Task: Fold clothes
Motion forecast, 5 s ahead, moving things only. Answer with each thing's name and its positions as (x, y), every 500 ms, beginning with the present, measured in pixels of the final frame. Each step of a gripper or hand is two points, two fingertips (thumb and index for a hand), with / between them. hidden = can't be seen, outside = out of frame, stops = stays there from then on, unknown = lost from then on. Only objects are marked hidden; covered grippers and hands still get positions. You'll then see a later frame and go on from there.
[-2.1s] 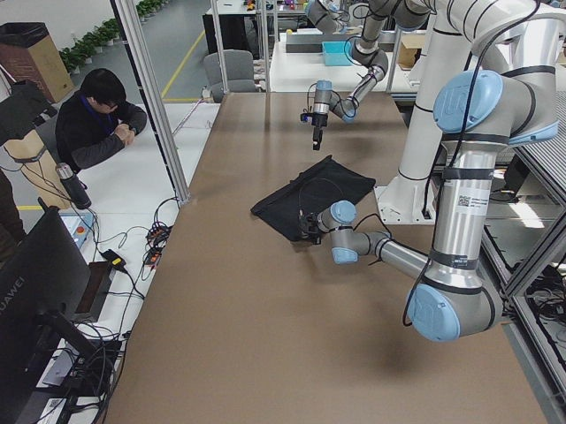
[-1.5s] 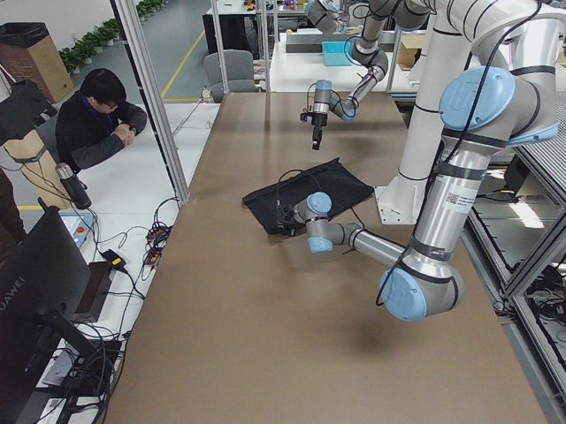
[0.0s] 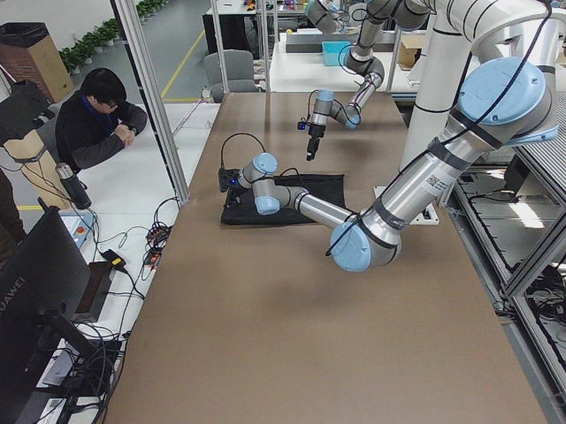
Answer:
left gripper: (227, 208)/(225, 205) (230, 209)/(227, 205) (232, 210)/(228, 205) (232, 210)/(228, 206) (233, 211)/(229, 207) (247, 210)/(243, 205) (284, 209)/(280, 204) (314, 214)/(310, 210) (344, 219)/(340, 215) stops
right gripper: (308, 160)/(312, 160) (314, 169)/(318, 168) (318, 176)/(322, 175) (320, 180)/(324, 180) (322, 183)/(325, 183) (323, 181)/(326, 181) (324, 175)/(327, 175) (322, 174)/(325, 174) stops
hand on the left: (126, 128)/(129, 133) (126, 128)/(129, 133) (127, 128)/(129, 133) (127, 128)/(130, 133) (128, 127)/(131, 132) (129, 127)/(132, 132) (130, 126)/(134, 132) (130, 125)/(134, 131) (131, 125)/(134, 131) (135, 128)/(141, 134) (134, 128)/(138, 135)

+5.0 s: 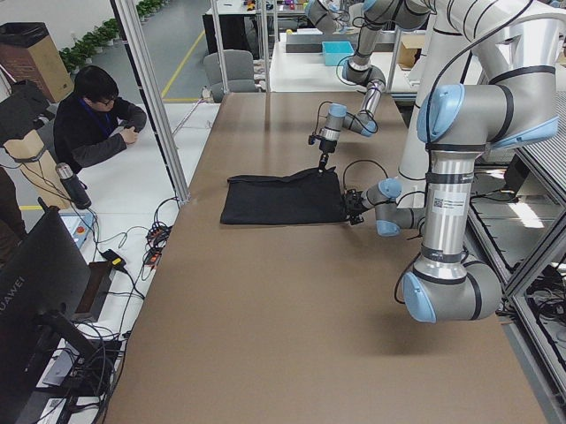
black garment: (286, 199) (286, 199) (288, 196) (289, 194) (291, 192) (293, 189) (283, 189) (273, 190) (268, 191) stops
left gripper: (346, 220)/(343, 216) (345, 218)/(343, 216) (343, 213)/(342, 211) (342, 208)/(340, 206) (340, 198)/(338, 196) (337, 186)/(335, 185) (308, 185)/(307, 184) (280, 184)/(278, 182) (267, 185)/(265, 183) (264, 187)/(261, 185) (262, 189)/(258, 186)
right gripper: (319, 172)/(322, 172) (319, 172)/(322, 172) (322, 169)/(325, 169) (325, 165)/(327, 165) (328, 163)/(331, 163) (332, 160)/(335, 160) (314, 157)/(317, 157) (296, 153)/(299, 154) (281, 153)/(283, 154) (273, 155)/(276, 156) (266, 157)/(269, 158)
hand on the left: (134, 128)/(138, 135) (133, 128)/(138, 135) (142, 133)/(148, 140) (152, 137)/(158, 144) (155, 140)/(162, 147) (157, 142)/(163, 149) (153, 134)/(159, 142) (150, 127)/(155, 134) stops
hand on the right: (132, 132)/(127, 141) (132, 132)/(128, 141) (143, 132)/(141, 141) (153, 133)/(155, 140) (162, 132)/(166, 137) (170, 129)/(175, 133) (162, 130)/(163, 136) (153, 132)/(151, 140) (150, 132)/(146, 141) stops

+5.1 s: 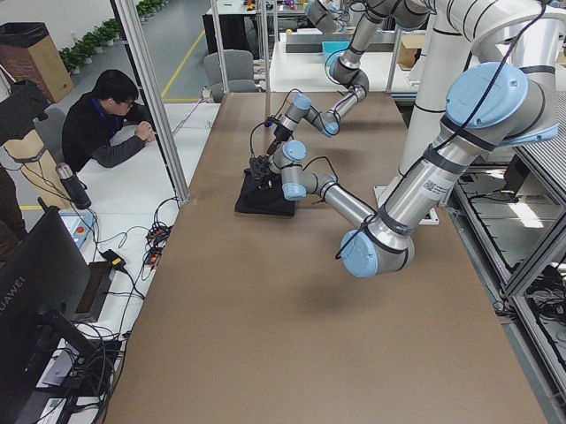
left gripper: (262, 189)/(257, 186) (256, 195)/(252, 192) (251, 201)/(246, 198) (247, 205)/(242, 202) stops
right gripper: (264, 157)/(268, 159) (277, 166)/(281, 167) (289, 174)/(294, 175) (290, 177)/(294, 178) (271, 170)/(275, 171) (256, 164)/(259, 166) (249, 162)/(252, 163) (242, 160)/(245, 161) (244, 163)/(247, 164) stops
hand on the right: (150, 133)/(146, 141) (150, 133)/(146, 141) (150, 133)/(146, 141) (150, 133)/(146, 141) (150, 133)/(146, 141) (150, 133)/(146, 141) (150, 133)/(146, 141) (150, 133)/(146, 141) (152, 133)/(149, 141) (157, 132)/(156, 139) (165, 129)/(166, 135)

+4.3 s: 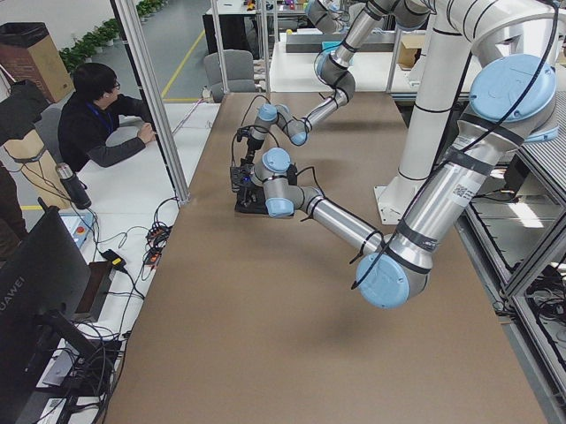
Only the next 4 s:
right gripper: (246, 165)/(249, 166) (245, 166)/(249, 166) (245, 166)/(249, 167) (244, 166)/(247, 167) (242, 165)/(246, 166) (241, 164)/(244, 165) (243, 158)/(246, 159) (243, 147)/(247, 148) (241, 131)/(245, 132)
hand on the right: (153, 132)/(151, 140) (161, 130)/(162, 137) (169, 128)/(172, 133) (172, 126)/(175, 130) (170, 123)/(174, 127) (169, 120)/(172, 124) stops

